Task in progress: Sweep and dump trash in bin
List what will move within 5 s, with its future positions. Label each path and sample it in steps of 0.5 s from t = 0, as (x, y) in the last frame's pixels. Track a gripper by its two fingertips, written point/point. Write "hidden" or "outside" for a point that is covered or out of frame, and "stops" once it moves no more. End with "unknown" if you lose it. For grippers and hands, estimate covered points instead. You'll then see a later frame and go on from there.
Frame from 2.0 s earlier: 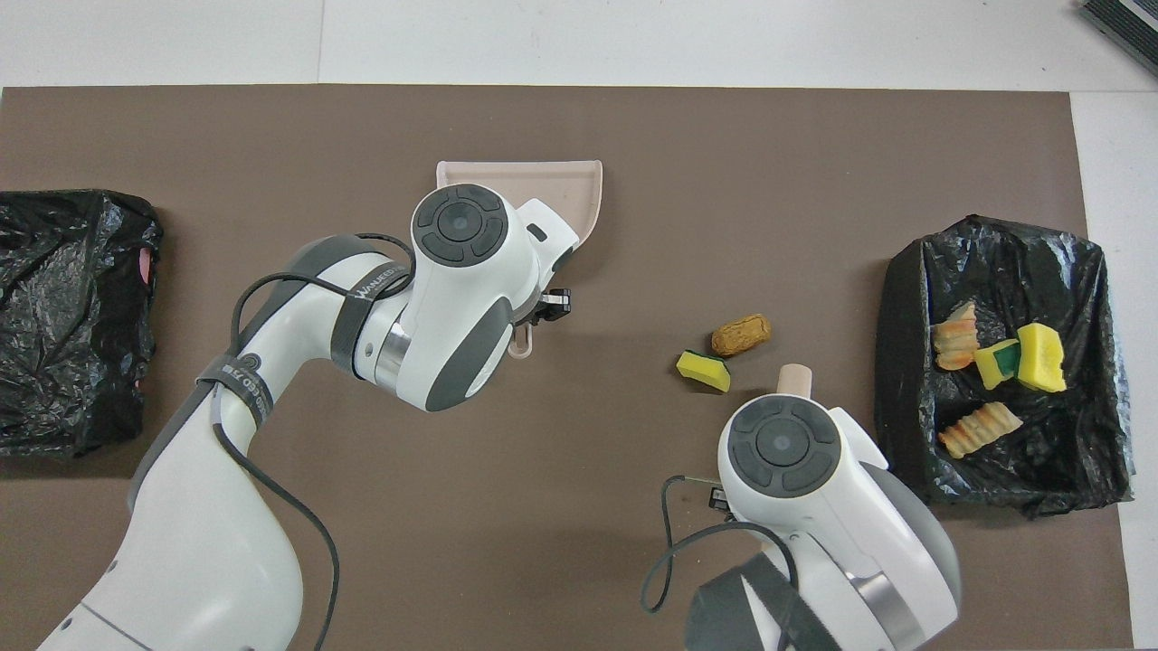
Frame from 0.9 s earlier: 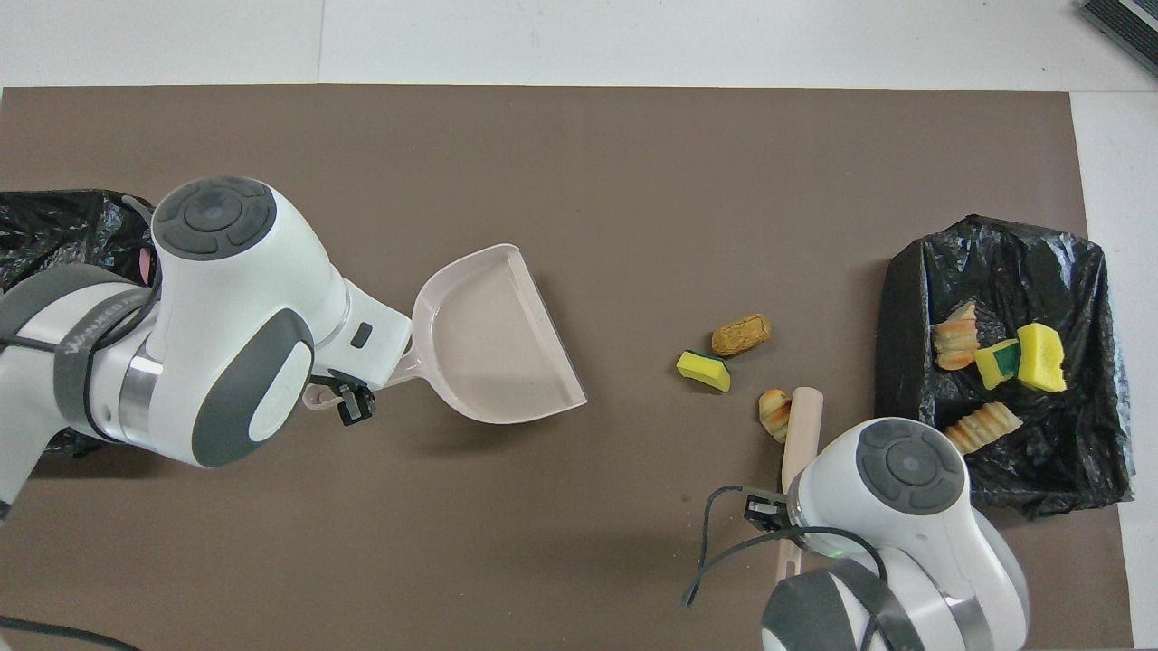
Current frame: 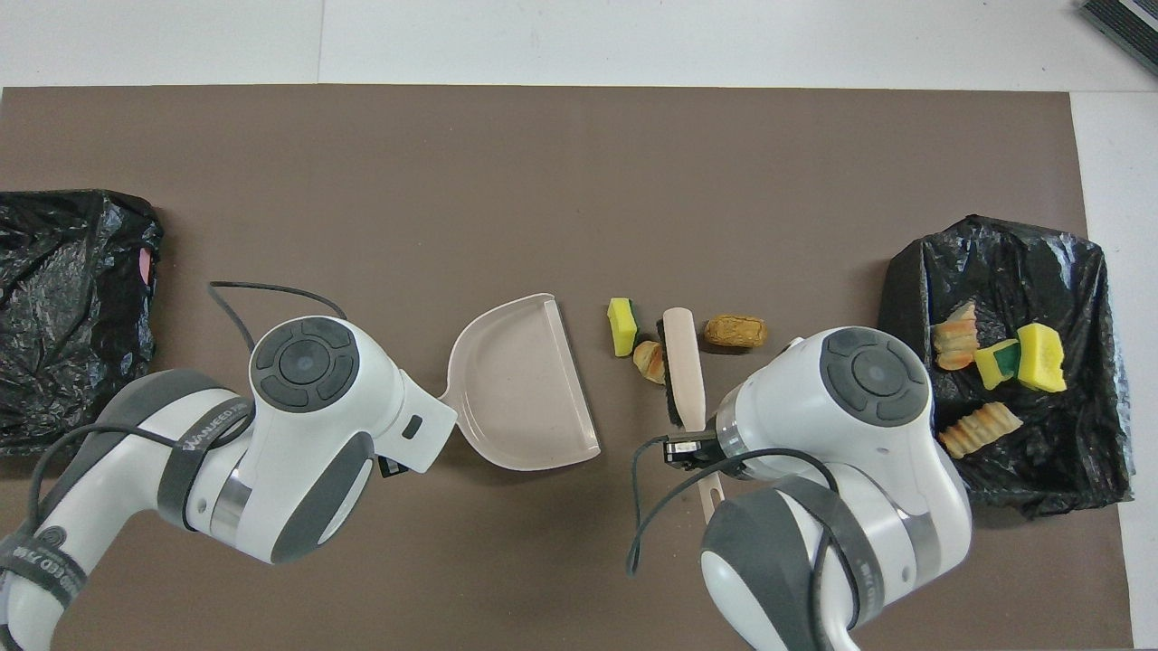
beige dustpan: (499, 387) (503, 376) (505, 372) (505, 371) (505, 371) (501, 366) (484, 349) (421, 325) (313, 308) (97, 312) (19, 366)
beige hand brush: (697, 423) (769, 378) (819, 364) (756, 369) (667, 387) (574, 413) (608, 401) (612, 429) (574, 484) (525, 513) (519, 512)
yellow sponge piece: (621, 325) (621, 325) (620, 325) (617, 325) (582, 321) (504, 309) (487, 303) (426, 291) (321, 274) (102, 279) hidden
brown nugget: (735, 331) (735, 331) (728, 331) (686, 331) (607, 345) (492, 373) (473, 360) (410, 340) (300, 328) (69, 336) hidden
striped croissant piece: (659, 363) (660, 363) (660, 364) (655, 366) (612, 382) (522, 410) (509, 390) (452, 367) (351, 353) (126, 368) hidden
robot's left gripper: (398, 432)/(392, 409) (407, 428)/(400, 406) (409, 426)/(401, 404) (409, 425)/(401, 404) (409, 425)/(401, 403) (408, 424)/(400, 403) (381, 403)/(371, 382) (286, 397)/(272, 377) (104, 392)/(93, 369) outside outside
robot's right gripper: (711, 460)/(691, 461) (789, 416)/(768, 419) (845, 397)/(826, 402) (761, 403)/(743, 408) (639, 427)/(621, 431) (578, 452)/(560, 457) (644, 438)/(625, 444) (633, 493)/(611, 498) (565, 553)/(544, 556) (535, 554)/(516, 555) (557, 549)/(501, 553)

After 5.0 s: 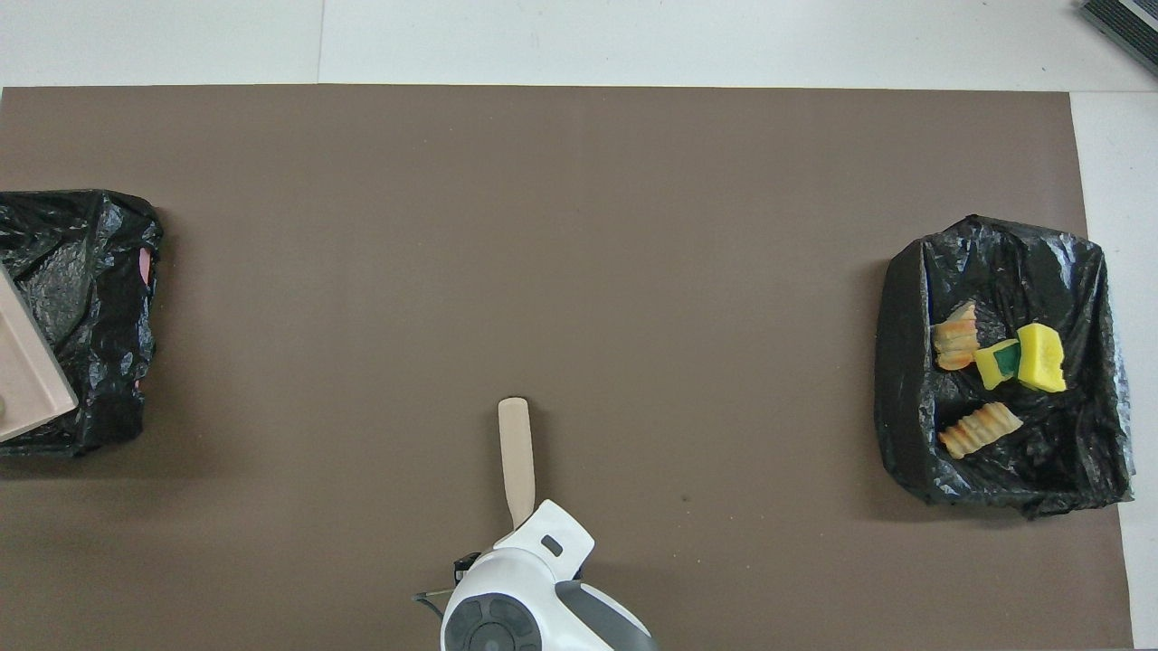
beige dustpan: (14, 371) (4, 443) hidden hidden (8, 284) (31, 216) (223, 200) (422, 203) (515, 225) (524, 248) (525, 257)
robot's left gripper: outside outside outside outside outside outside (127, 310)/(99, 302) (414, 310)/(388, 305) (523, 321)/(500, 319) (530, 335)/(508, 337) (538, 340)/(510, 342)
robot's right gripper: (560, 548)/(499, 553) (624, 493)/(545, 509) (754, 388)/(672, 426) (909, 314)/(825, 355) (1051, 298)/(958, 319) (1111, 296)/(1010, 301) (1122, 297)/(1018, 302) (1142, 318)/(1039, 319) outside/(1055, 325) outside/(1058, 325) (1155, 329)/(1049, 322)

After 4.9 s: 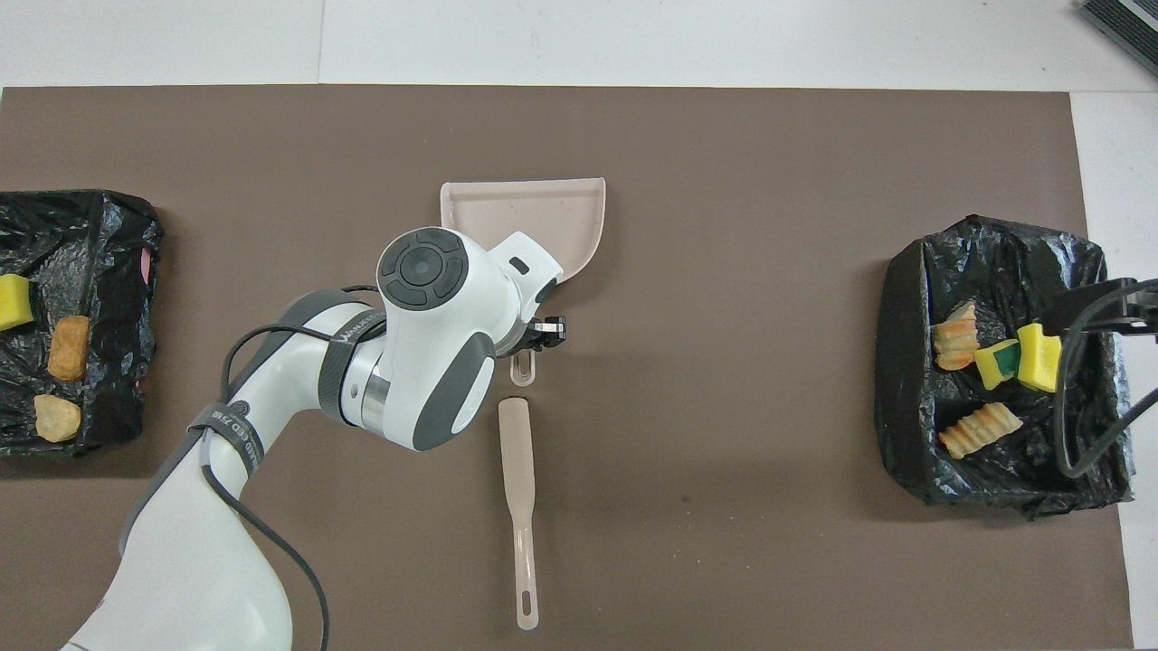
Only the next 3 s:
robot's left gripper: (535, 341)/(513, 342) (526, 319)/(460, 327) (421, 296)/(353, 311) (296, 301)/(226, 310) (216, 297)/(138, 301) (122, 294)/(21, 294) (80, 314)/outside

